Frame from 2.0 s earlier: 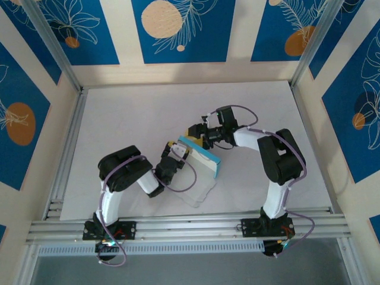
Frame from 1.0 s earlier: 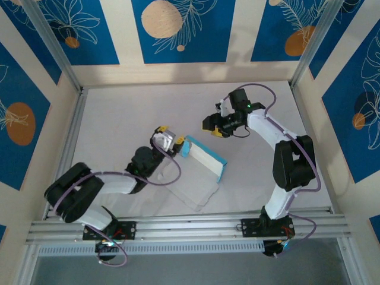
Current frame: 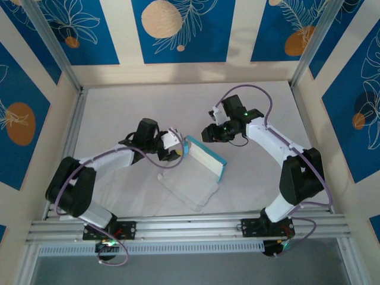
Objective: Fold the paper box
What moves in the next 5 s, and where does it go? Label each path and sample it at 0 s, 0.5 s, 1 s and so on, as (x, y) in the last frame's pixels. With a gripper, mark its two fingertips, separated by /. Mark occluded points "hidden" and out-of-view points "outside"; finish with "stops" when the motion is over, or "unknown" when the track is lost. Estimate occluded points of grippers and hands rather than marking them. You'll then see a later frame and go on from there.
blue and white paper box: (194, 173) (193, 172) (188, 170) (182, 167) (184, 166) (184, 163) (178, 160) (183, 161) stops
robot's left gripper: (177, 140)/(181, 152) (181, 138)/(184, 150) (184, 136)/(187, 144) (189, 141)/(190, 143) (191, 140)/(191, 140) (190, 136)/(190, 136) (189, 134)/(189, 134) (190, 134)/(190, 134) (189, 129)/(197, 140) (165, 113)/(177, 120) (148, 118)/(161, 125)
robot's right gripper: (203, 139)/(210, 139) (201, 138)/(206, 139) (199, 142)/(203, 143) (197, 144)/(200, 145) (198, 144)/(200, 146) (195, 141)/(198, 144) (192, 139)/(194, 142) (194, 140)/(198, 144) (207, 124)/(213, 128) (199, 138)/(207, 138) (201, 150)/(204, 149)

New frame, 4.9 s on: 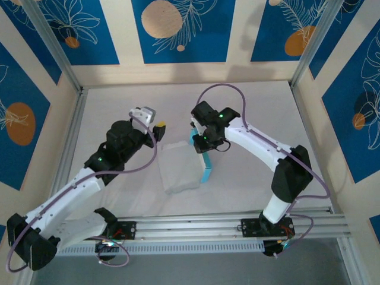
blue and white paper box: (185, 162) (185, 161) (185, 160) (185, 160) (185, 160) (183, 159) (183, 160) (183, 160) (196, 156) (203, 154) (203, 154)
robot's left gripper: (149, 116)/(163, 122) (148, 123)/(161, 130) (153, 127)/(163, 130) (170, 132)/(174, 132) (178, 130)/(181, 129) (182, 130)/(184, 130) (172, 121)/(176, 120) (158, 108)/(164, 108) (154, 111)/(162, 111) (145, 112)/(154, 113) (167, 155)/(174, 154)
robot's right gripper: (200, 149)/(204, 148) (204, 149)/(207, 148) (201, 129)/(205, 129) (193, 128)/(196, 127) (192, 126)/(195, 125) (190, 126)/(192, 126) (195, 128)/(200, 127) (196, 143)/(201, 141) (215, 146)/(218, 145) (221, 142)/(227, 143) (219, 166)/(223, 167)

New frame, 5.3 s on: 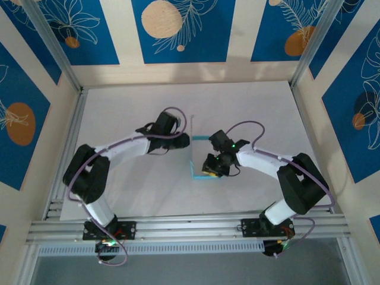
blue and white paper box: (204, 154) (200, 152) (196, 150) (190, 156) (175, 166) (175, 166) (175, 166) (175, 163) (175, 159) stops
robot's left gripper: (180, 143)/(187, 142) (165, 112)/(173, 109) (143, 140)/(151, 137) (140, 166)/(148, 162) (133, 150)/(143, 149) (137, 149)/(149, 155) (142, 153)/(149, 155) (147, 150)/(150, 151) (149, 140)/(152, 140) stops
robot's right gripper: (205, 171)/(210, 173) (181, 156)/(186, 160) (217, 129)/(225, 133) (210, 151)/(215, 156) (200, 159)/(209, 162) (196, 145)/(203, 137) (192, 145)/(196, 138) (193, 146)/(194, 145) (196, 143)/(197, 142) stops

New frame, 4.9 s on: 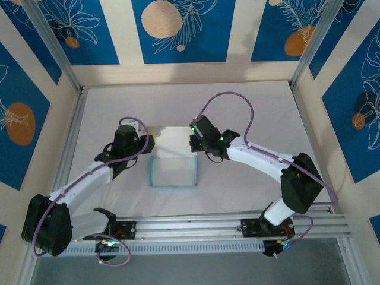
blue and white paper box: (173, 157) (176, 156) (175, 159) (176, 160) (181, 157) (192, 152) (199, 149) (200, 150) (201, 150) (201, 150) (197, 147)
robot's left gripper: (149, 140)/(153, 139) (152, 141)/(153, 141) (151, 144)/(153, 144) (153, 147)/(155, 147) (151, 148)/(152, 148) (160, 146)/(160, 147) (178, 138)/(178, 138) (182, 140)/(182, 140) (181, 136)/(181, 136) (180, 132)/(180, 132) (177, 128)/(177, 128)
robot's right gripper: (195, 141)/(197, 141) (198, 138)/(199, 138) (198, 143)/(199, 143) (201, 148)/(201, 148) (195, 144)/(209, 144) (224, 113)/(236, 115) (225, 109)/(239, 116) (226, 124)/(236, 135) (220, 124)/(230, 133) (215, 131)/(224, 142) (215, 138)/(218, 142)

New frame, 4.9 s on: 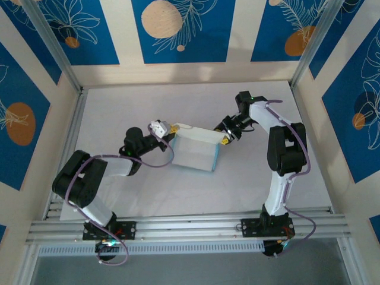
blue and white paper box: (197, 147) (197, 148) (197, 153) (202, 158) (204, 160) (204, 160) (205, 161) (205, 162) (204, 166) stops
robot's left gripper: (178, 128)/(178, 128) (177, 129)/(179, 131) (172, 130)/(179, 139) (163, 120)/(171, 128) (161, 142)/(168, 136) (171, 151)/(178, 143) (179, 156)/(186, 147) (181, 154)/(186, 148) (180, 157)/(184, 152) (176, 161)/(180, 158) (179, 162)/(182, 159)
robot's right gripper: (214, 136)/(219, 142) (217, 140)/(217, 140) (216, 139)/(216, 139) (221, 140)/(221, 140) (222, 139)/(223, 140) (221, 140)/(221, 140) (220, 140)/(220, 141) (220, 141)/(221, 141) (222, 148)/(222, 148) (222, 150)/(223, 150) (224, 152)/(224, 152)

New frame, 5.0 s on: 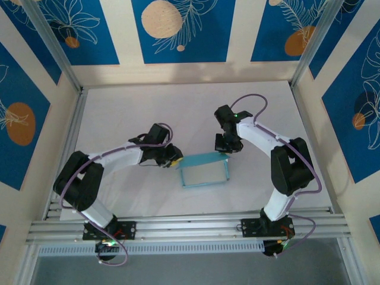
robot's left gripper: (178, 162)/(182, 159) (182, 160)/(183, 159) (182, 159)/(183, 158) (175, 162)/(177, 161) (168, 156)/(170, 155) (179, 163)/(182, 162) (181, 171)/(184, 171) (181, 171)/(184, 171) (182, 171)/(184, 171) (179, 170)/(185, 170) (177, 173)/(182, 173)
robot's right gripper: (224, 152)/(224, 152) (224, 151)/(225, 151) (225, 155)/(226, 155) (224, 153)/(232, 152) (228, 162)/(230, 162) (227, 169)/(228, 169) (226, 168)/(227, 168) (229, 167)/(236, 168) (225, 174)/(228, 175) stops

